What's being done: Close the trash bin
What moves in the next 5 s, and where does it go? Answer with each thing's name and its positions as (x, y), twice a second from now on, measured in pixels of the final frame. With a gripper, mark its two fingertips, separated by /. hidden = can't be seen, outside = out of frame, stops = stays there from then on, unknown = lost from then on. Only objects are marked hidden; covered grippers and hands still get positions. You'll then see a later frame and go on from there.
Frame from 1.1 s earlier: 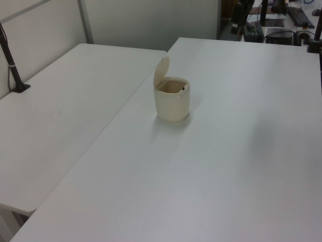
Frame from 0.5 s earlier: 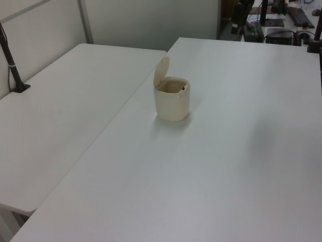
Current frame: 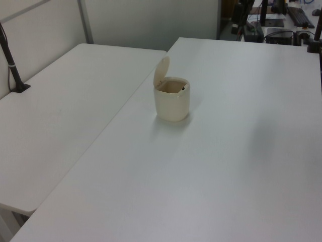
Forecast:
gripper: (242, 25)/(234, 34) (243, 26)/(235, 35) (243, 26)/(235, 35) (243, 26)/(235, 35) (243, 26)/(236, 35) (245, 25)/(236, 33) (245, 24)/(236, 33) (246, 25)/(234, 32) (237, 26)/(218, 29) (217, 23)/(197, 21) (199, 20)/(182, 15)

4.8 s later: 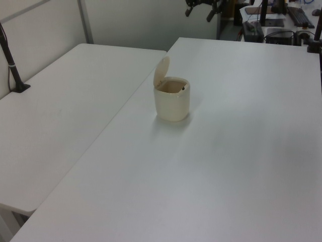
gripper: (207, 21)/(187, 16) (184, 25)/(177, 23) (163, 36)/(162, 36) (157, 55)/(156, 55) (158, 63)/(158, 63) (169, 75)/(169, 75) (176, 86)/(176, 86) (180, 74)/(180, 74) (210, 47)/(210, 47) (242, 35)/(233, 39) (247, 25)/(238, 35)

